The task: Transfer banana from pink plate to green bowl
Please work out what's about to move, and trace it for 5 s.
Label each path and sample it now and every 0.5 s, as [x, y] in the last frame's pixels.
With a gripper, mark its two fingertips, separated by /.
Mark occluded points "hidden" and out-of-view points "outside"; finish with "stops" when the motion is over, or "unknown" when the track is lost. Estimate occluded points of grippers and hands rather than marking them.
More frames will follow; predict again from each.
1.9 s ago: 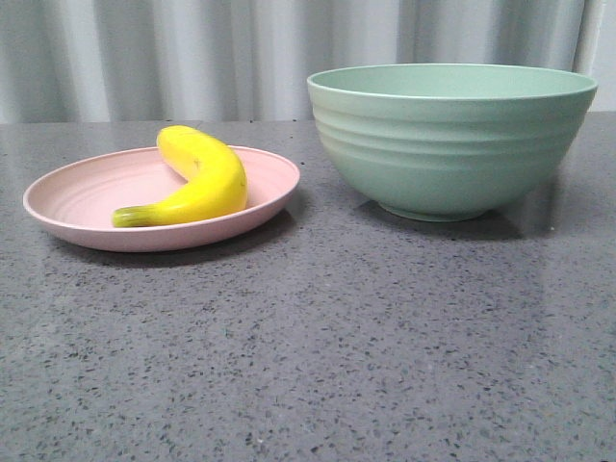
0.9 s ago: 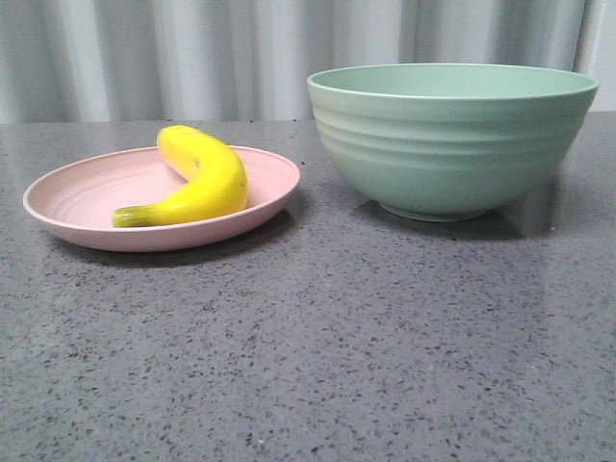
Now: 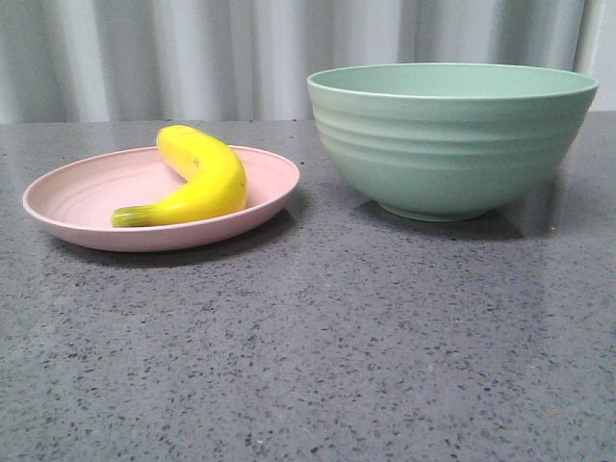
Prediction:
left black gripper: outside outside outside outside outside outside [150, 167]/[227, 156] [158, 184]/[234, 175] [163, 190]/[237, 182] [172, 199]/[244, 198] [174, 205]/[237, 208]

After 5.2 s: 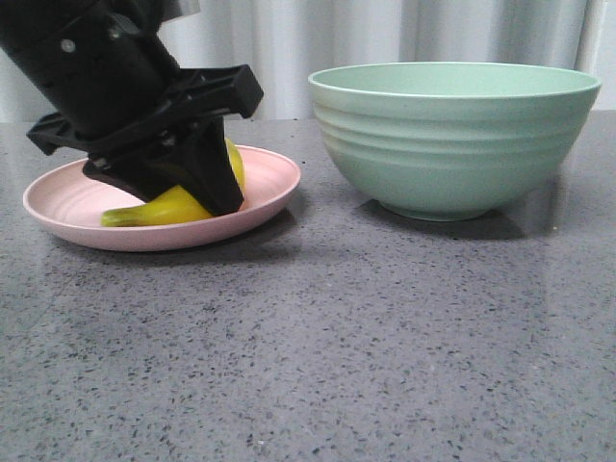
yellow banana: [192, 188] [183, 76] [273, 69] [329, 56] [326, 59] [322, 68] [422, 1] [465, 91] [462, 122] stops
left black gripper: [173, 206]/[230, 210] [166, 97]/[219, 109] [241, 91]/[310, 114] [300, 76]/[373, 98] [298, 79]/[372, 102] [300, 55]/[420, 62] outside outside outside outside outside

